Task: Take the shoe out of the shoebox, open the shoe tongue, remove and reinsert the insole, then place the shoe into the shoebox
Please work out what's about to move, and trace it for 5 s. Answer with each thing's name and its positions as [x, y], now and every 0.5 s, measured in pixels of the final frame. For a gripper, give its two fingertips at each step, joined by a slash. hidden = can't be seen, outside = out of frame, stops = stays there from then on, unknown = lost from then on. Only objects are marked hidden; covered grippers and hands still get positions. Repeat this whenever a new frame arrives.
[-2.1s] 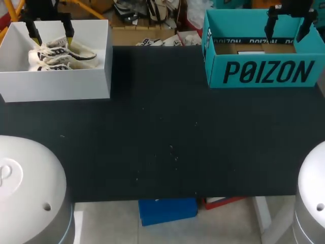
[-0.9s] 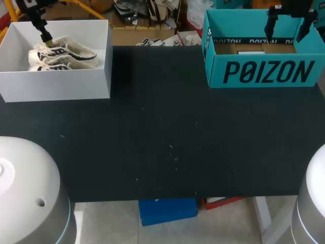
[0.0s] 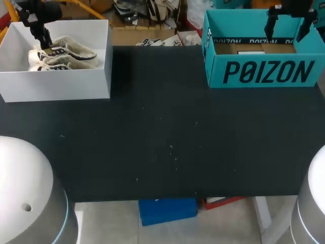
black and white canvas shoe: [63, 70] [63, 70] [63, 70] [63, 70] [63, 70] [65, 63] [66, 49] [75, 37] [98, 58] [122, 94] [139, 115]
robot's left gripper: [50, 46]/[51, 53] [56, 52]/[57, 59] [63, 58]/[63, 64] [64, 64]/[64, 69] [65, 69]/[65, 70] [65, 58]/[65, 58] [64, 38]/[64, 38] [73, 24]/[73, 25] [99, 49]/[99, 50] [122, 85]/[122, 86] [139, 106]/[138, 107]

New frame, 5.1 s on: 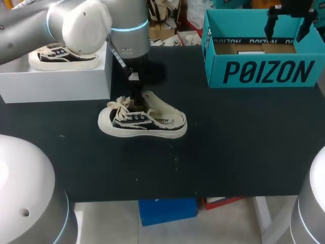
black and white canvas shoe: [142, 119] [151, 128] [154, 135] stops
robot's left gripper: [142, 110]/[142, 110] [153, 120]/[153, 120] [155, 122]/[155, 127] [153, 106]/[151, 122] [131, 104]/[128, 120] [127, 104]/[123, 122] [119, 114]/[112, 132] stops
robot's right gripper: [269, 42]/[295, 41] [269, 42]/[295, 41] [269, 42]/[295, 41] [269, 42]/[295, 41] [269, 42]/[295, 41] [269, 41]/[295, 41] [269, 42]/[295, 41] [269, 42]/[295, 41] [258, 45]/[283, 43] [258, 57]/[277, 45] [249, 71]/[257, 52]

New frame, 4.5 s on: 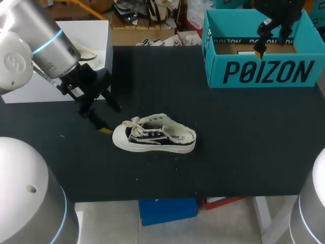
robot's right gripper: [258, 57]/[277, 45] [249, 71]/[257, 52] [244, 85]/[239, 63] [248, 90]/[236, 68] [231, 106]/[224, 84] [227, 110]/[221, 87] [214, 117]/[211, 95] [208, 124]/[208, 102] [201, 128]/[202, 107] [192, 139]/[194, 118] [186, 143]/[190, 123]

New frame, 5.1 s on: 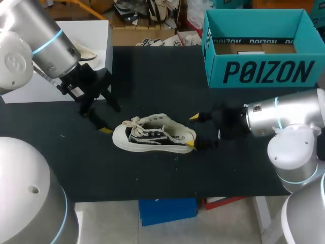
robot's left gripper: [119, 114]/[112, 132] [119, 114]/[112, 132] [119, 114]/[112, 132] [119, 114]/[112, 132] [119, 114]/[111, 132] [116, 115]/[119, 130] [120, 110]/[128, 124] [129, 107]/[148, 114] [131, 116]/[154, 117] [139, 119]/[164, 121] [148, 121]/[173, 126]
robot's right gripper: [185, 144]/[189, 123] [182, 148]/[186, 128] [179, 150]/[183, 130] [178, 150]/[182, 131] stops

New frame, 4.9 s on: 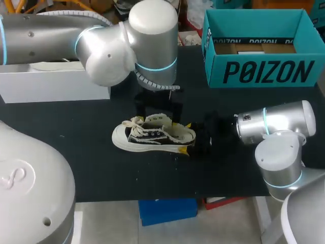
robot's left gripper: [146, 120]/[172, 124] [148, 123]/[172, 131] [147, 124]/[165, 133] [151, 130]/[152, 130] [153, 122]/[153, 123] [148, 116]/[149, 116] [141, 115]/[141, 115] [133, 116]/[134, 116] [128, 117]/[128, 117] [123, 123]/[124, 123] [122, 123]/[127, 123]

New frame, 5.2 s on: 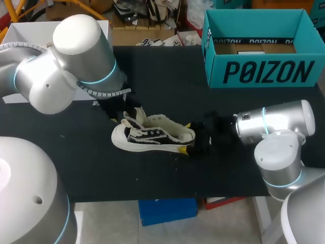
robot's left gripper: [122, 120]/[133, 120] [127, 108]/[141, 113] [147, 106]/[147, 106] [150, 105]/[150, 105] [157, 107]/[157, 107] [157, 107]/[157, 107] [158, 118]/[158, 118] [160, 124]/[160, 124] [161, 131]/[161, 131] [162, 134]/[162, 134] [161, 140]/[161, 140]

